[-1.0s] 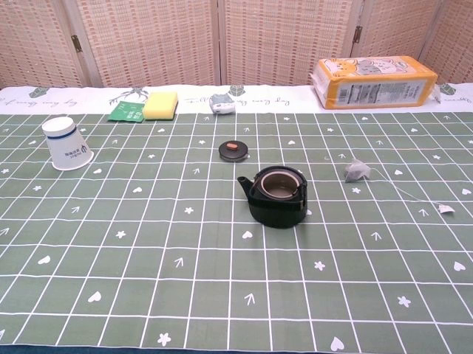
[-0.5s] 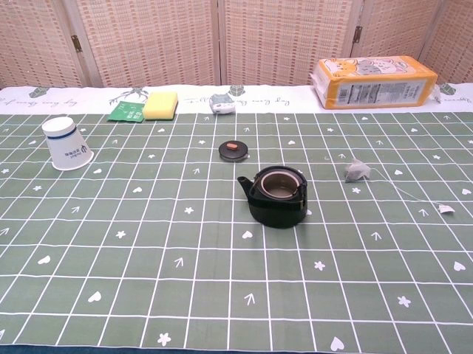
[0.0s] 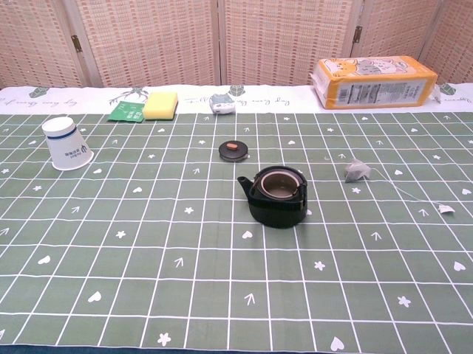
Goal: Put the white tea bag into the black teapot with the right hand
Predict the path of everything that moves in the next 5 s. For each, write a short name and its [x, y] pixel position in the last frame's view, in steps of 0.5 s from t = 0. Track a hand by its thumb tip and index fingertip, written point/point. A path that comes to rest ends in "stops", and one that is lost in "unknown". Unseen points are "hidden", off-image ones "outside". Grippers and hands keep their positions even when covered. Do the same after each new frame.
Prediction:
white tea bag: [357, 171] [357, 171] [357, 171] [357, 171] [357, 171] [357, 171] [357, 171] [357, 171] [357, 171] [367, 174] [353, 159]
right robot hand: outside outside outside [469, 214]/[463, 196] [457, 220]/[452, 204] [449, 216]/[447, 201] [443, 214]/[441, 201] [441, 208]/[444, 202] [440, 189]/[443, 184] [431, 140]/[434, 134] [400, 76]/[403, 70]

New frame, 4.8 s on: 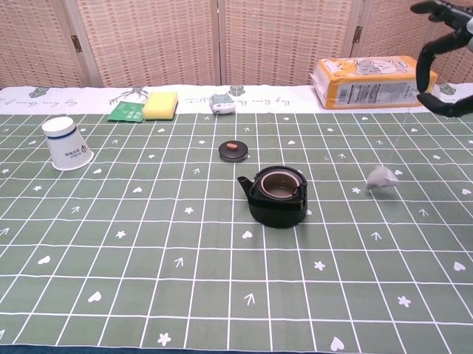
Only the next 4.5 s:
white tea bag: [381, 178] [311, 131] [294, 149] [286, 160] [278, 163] [272, 174] [278, 185] stops
right robot hand: [419, 97]/[422, 91] [371, 45]/[373, 39] [319, 48]/[321, 42] [291, 55]/[293, 49] [284, 65]/[285, 59] [281, 84]/[282, 79] [313, 141]/[313, 136] [347, 172]/[327, 143] [380, 189]/[338, 132] [409, 184]/[363, 109]

